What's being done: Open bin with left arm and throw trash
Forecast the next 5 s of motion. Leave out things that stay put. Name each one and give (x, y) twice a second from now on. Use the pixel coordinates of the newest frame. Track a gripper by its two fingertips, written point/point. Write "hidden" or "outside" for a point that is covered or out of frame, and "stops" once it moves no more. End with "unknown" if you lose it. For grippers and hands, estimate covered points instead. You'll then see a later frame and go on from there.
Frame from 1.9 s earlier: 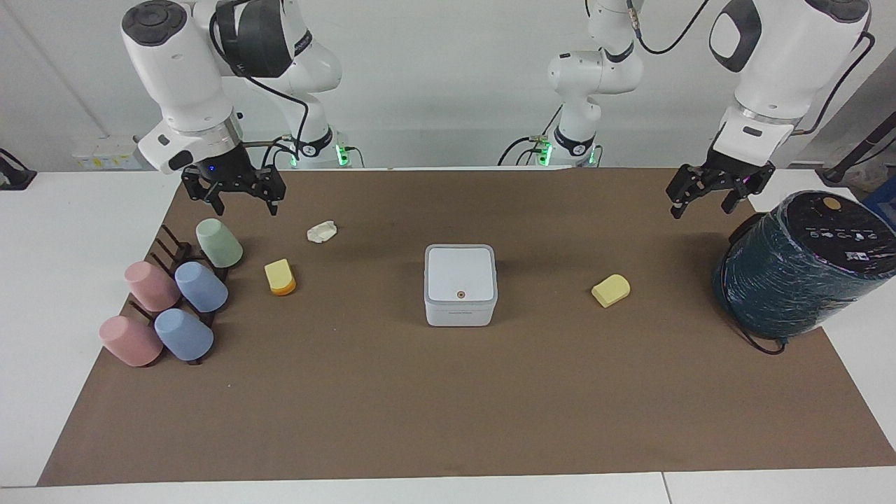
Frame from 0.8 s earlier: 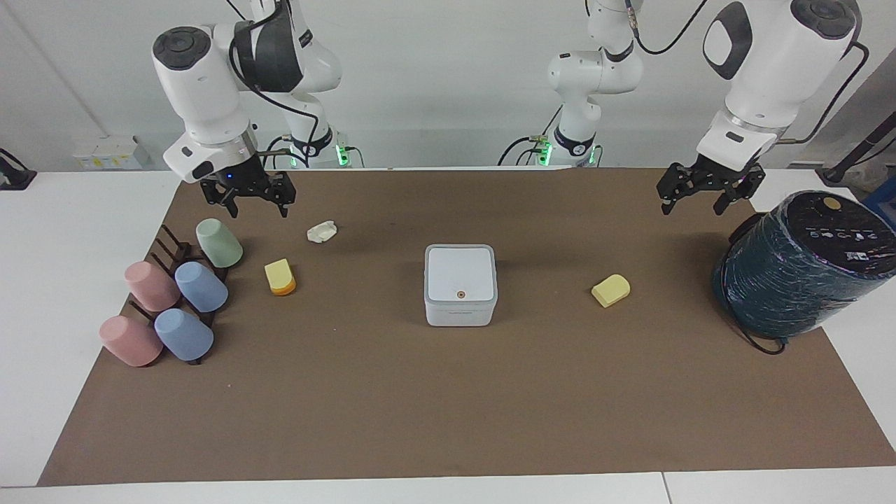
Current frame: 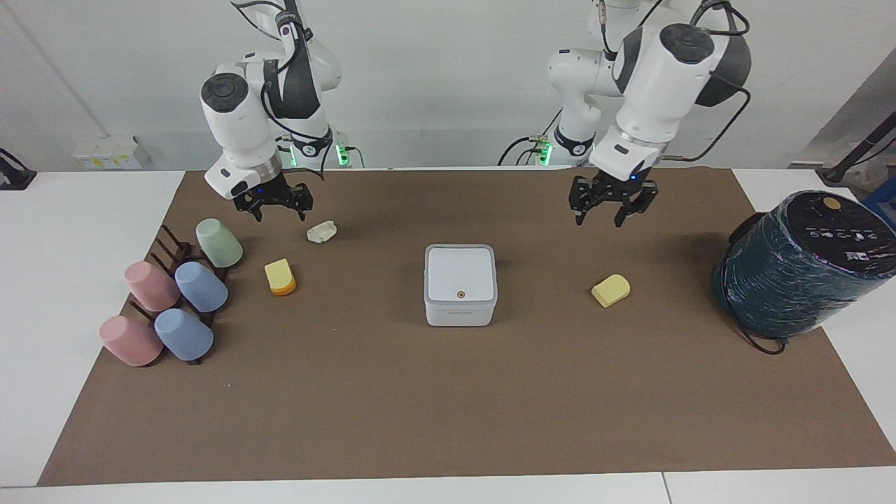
crumpled white paper: (322, 231) (322, 231) (322, 231) (325, 232) (330, 241) (336, 263) (412, 289) (462, 287) (472, 284) stops
pale yellow food piece: (610, 290) (610, 290) (610, 290) (610, 290) (610, 290) (610, 290) (610, 290) (609, 290) (613, 295) (562, 284) (486, 259)
robot's left gripper: (579, 222)/(615, 224) (493, 245)/(507, 247) (463, 268)/(472, 270) (452, 284)/(461, 286) (496, 271)/(507, 272) (573, 292)/(586, 293) (607, 293)/(647, 306) (596, 290)/(630, 310) (609, 300)/(618, 306) (600, 299)/(604, 300) (481, 263)/(485, 263)
robot's right gripper: (262, 219)/(302, 218) (284, 227)/(322, 225) (311, 228)/(346, 227) (320, 232)/(339, 231) (330, 239)/(331, 239) (336, 261)/(337, 261) (411, 287)/(412, 287) (461, 286)/(461, 287) (452, 274)/(469, 281) (402, 277)/(439, 284) (354, 285)/(392, 289)

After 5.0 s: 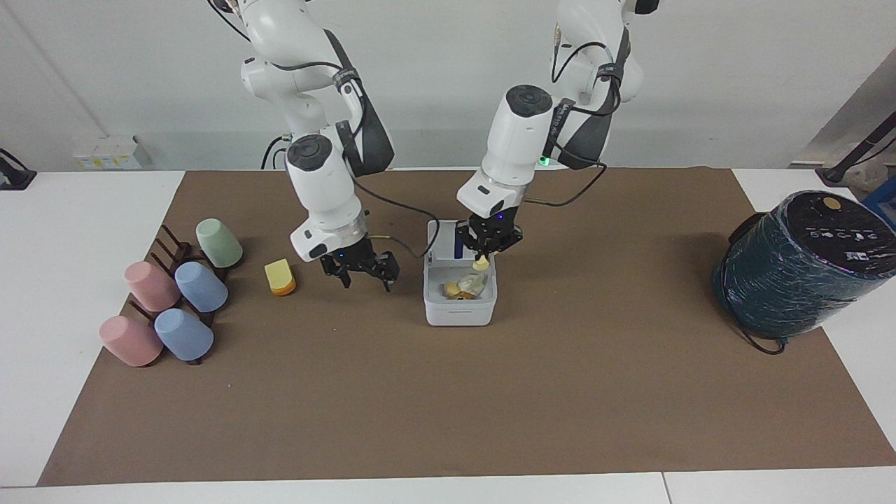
pale yellow food piece: (482, 258) (475, 254) (476, 272) (478, 284) stops
yellow-orange food piece: (280, 277) (280, 277) (280, 277) (282, 278) (279, 282) (300, 287) (354, 290) (410, 289) (449, 285) (461, 285) (453, 286)
robot's left gripper: (478, 261)/(481, 262) (451, 262)/(470, 263) (438, 256)/(480, 258) (487, 247)/(531, 246) (633, 247)/(683, 245) (688, 235)/(739, 232) (687, 234)/(738, 233) (668, 235)/(719, 236) stops
robot's right gripper: (349, 286)/(388, 289) (272, 303)/(314, 293) (267, 290)/(304, 276) (274, 282)/(293, 274) (279, 280)/(281, 279) (288, 285)/(290, 284) (348, 287)/(351, 287) (412, 286)/(415, 286) (451, 284)/(453, 284) (445, 277)/(464, 280) (428, 267)/(466, 275)

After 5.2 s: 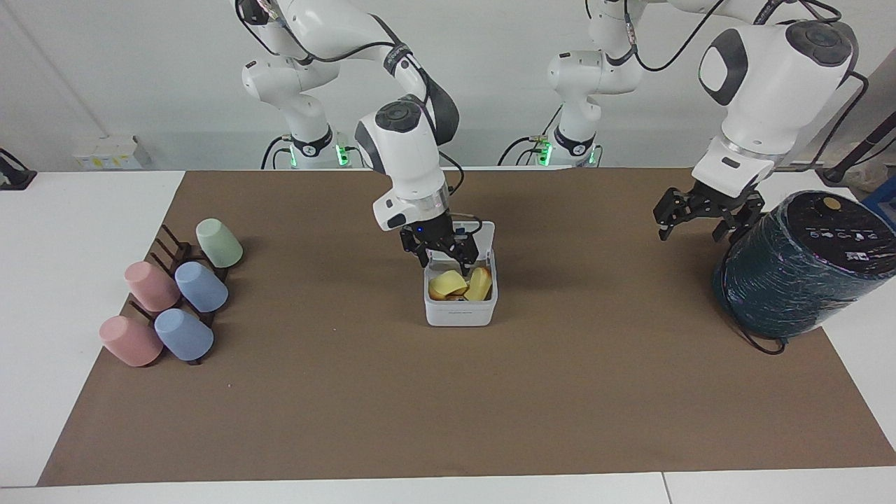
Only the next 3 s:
robot's right gripper: (427, 265)/(465, 273) (389, 263)/(429, 268) (296, 241)/(339, 244) (231, 222)/(279, 226) (217, 215)/(266, 221) (192, 217)/(241, 222) (196, 212)/(246, 217)

